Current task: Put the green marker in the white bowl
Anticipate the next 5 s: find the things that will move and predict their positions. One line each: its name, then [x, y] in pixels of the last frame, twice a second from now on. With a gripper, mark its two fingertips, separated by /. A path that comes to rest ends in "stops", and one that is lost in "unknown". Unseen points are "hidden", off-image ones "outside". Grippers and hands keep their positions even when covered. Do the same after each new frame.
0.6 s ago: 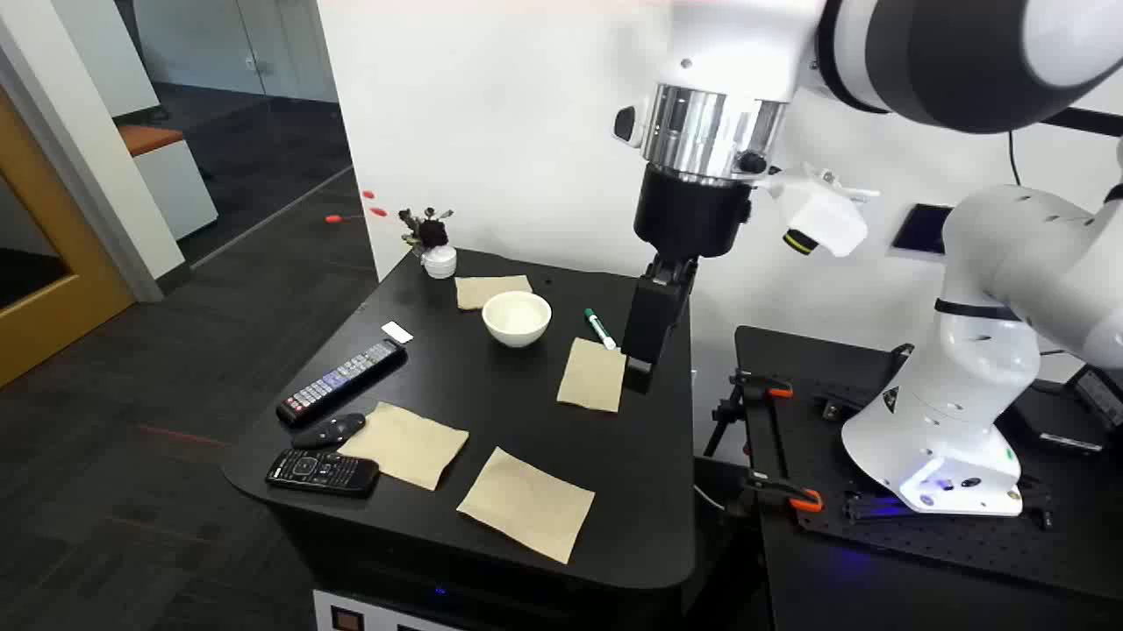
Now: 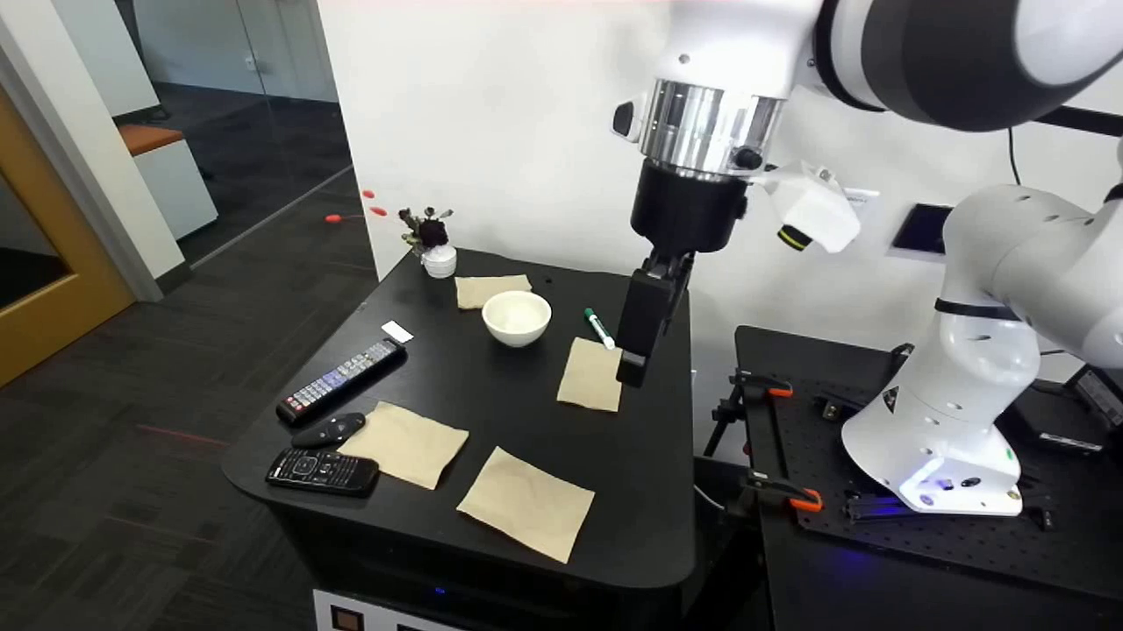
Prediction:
gripper: [651, 332]/[629, 379] [626, 278]/[583, 299] [647, 251]/[602, 259] [656, 267]/[611, 274] [667, 278]/[624, 283] [669, 291]/[627, 295] [648, 310]/[606, 313] [612, 329]/[569, 329] [601, 325]/[558, 325] [609, 316]/[567, 320] [618, 316]/[577, 321]

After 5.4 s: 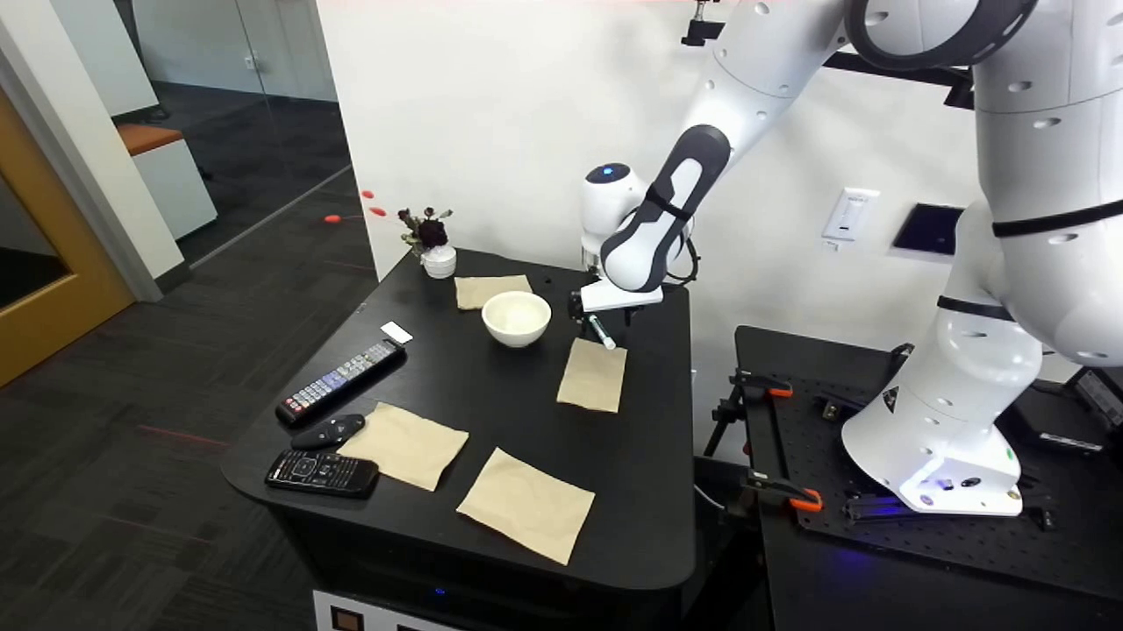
green and white marker: [598, 328] [603, 326] [601, 306] [589, 283] [565, 259] [551, 267] [552, 279] [559, 293] [554, 296] hidden hidden
gripper: [626, 321]/[586, 327] [614, 325]/[596, 328] [611, 312]/[602, 313] [594, 272]/[585, 272] [565, 247]/[556, 246] [547, 250]/[537, 250] [552, 266]/[543, 267] [564, 279]/[555, 279] [562, 282]/[553, 281] [554, 280]/[544, 278] [539, 281]/[529, 279]

